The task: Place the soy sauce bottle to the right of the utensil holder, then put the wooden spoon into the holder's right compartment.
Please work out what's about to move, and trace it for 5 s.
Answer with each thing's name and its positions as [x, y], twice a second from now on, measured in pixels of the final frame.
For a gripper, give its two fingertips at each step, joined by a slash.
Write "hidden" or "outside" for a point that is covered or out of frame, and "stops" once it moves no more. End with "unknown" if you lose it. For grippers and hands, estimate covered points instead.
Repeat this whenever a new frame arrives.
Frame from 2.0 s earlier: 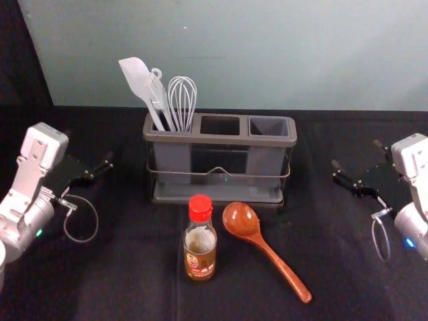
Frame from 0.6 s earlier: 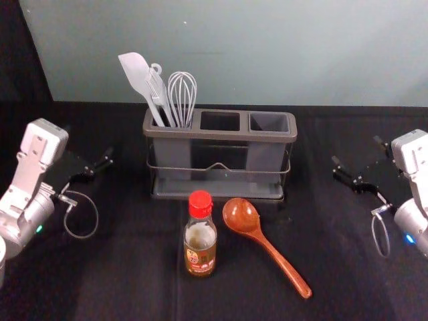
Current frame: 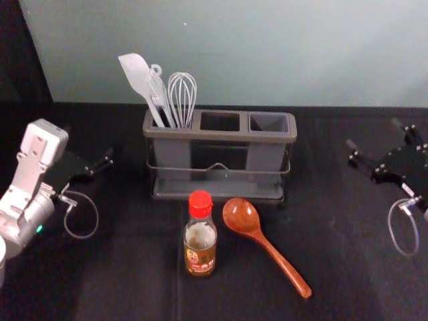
soy sauce bottle with red cap: [200, 239] [200, 239] [200, 239] [200, 239] [200, 239] [200, 239] [200, 239] [200, 239] [200, 238] [213, 232] [252, 219]
robot's right gripper: [348, 148]/[390, 127] [340, 158]/[379, 133] [262, 207]/[289, 173] [213, 246]/[236, 205] [195, 243]/[219, 199] [184, 228]/[209, 186] [181, 229]/[205, 188] [183, 222]/[201, 192] [189, 215]/[198, 199] [197, 213]/[207, 197] [239, 192]/[249, 176]

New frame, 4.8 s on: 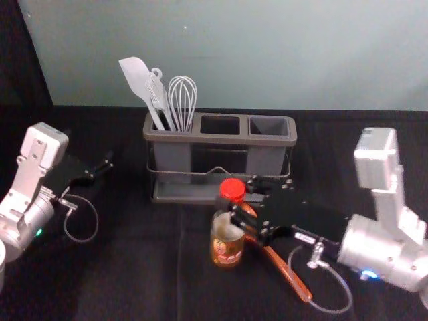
soy sauce bottle with red cap: [228, 225] [287, 209] [341, 184] [331, 166] [323, 153] [316, 150] [313, 151] stops
robot's right gripper: [220, 200]/[230, 184] [282, 184]/[293, 169] [338, 160]/[352, 148] [341, 134]/[354, 125] [319, 127]/[332, 118] [316, 125]/[328, 117] [311, 128]/[323, 119] [310, 129]/[323, 120] [305, 132]/[328, 116] [301, 136]/[333, 113] [308, 125]/[342, 101]

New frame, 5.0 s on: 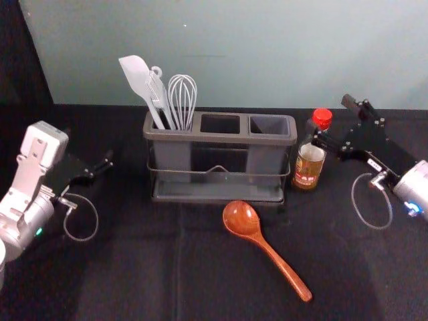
robot's right gripper: [308, 125]/[342, 101] [292, 132]/[328, 96] [233, 184]/[261, 144] [218, 220]/[247, 189] [223, 232]/[254, 205] [225, 233]/[256, 208] [225, 233]/[254, 207] [221, 232]/[250, 206] [220, 233]/[250, 207] [222, 231]/[247, 209] [221, 229]/[246, 207]

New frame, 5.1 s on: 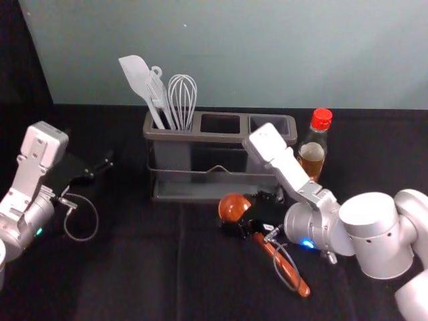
wooden spoon: [258, 237] [256, 211] [255, 177] [262, 127] [264, 81] [261, 58] [259, 58] [257, 65] [262, 82] [270, 97] [272, 109]
robot's right gripper: [220, 224]/[244, 202] [218, 195]/[244, 169] [211, 165]/[238, 134] [222, 104]/[252, 71] [228, 58]/[262, 26] [228, 31]/[265, 3] [224, 32]/[259, 7] [221, 38]/[256, 13] [230, 58]/[262, 33] [244, 74]/[274, 48] [251, 86]/[281, 59]

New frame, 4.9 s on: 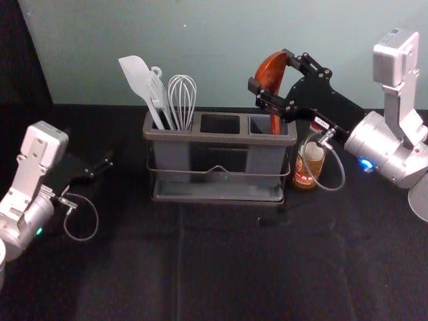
wooden spoon: [273, 107] [270, 117] [267, 127] [263, 128] [258, 127] stops
robot's right gripper: [251, 85]/[280, 58] [252, 97]/[281, 73] [247, 109]/[275, 85] [247, 111]/[275, 87] [245, 113]/[278, 84] [253, 96]/[290, 66] [311, 77]/[357, 51] [365, 110]/[413, 94] [349, 156]/[392, 141] [325, 179]/[369, 167] [322, 179]/[366, 169]

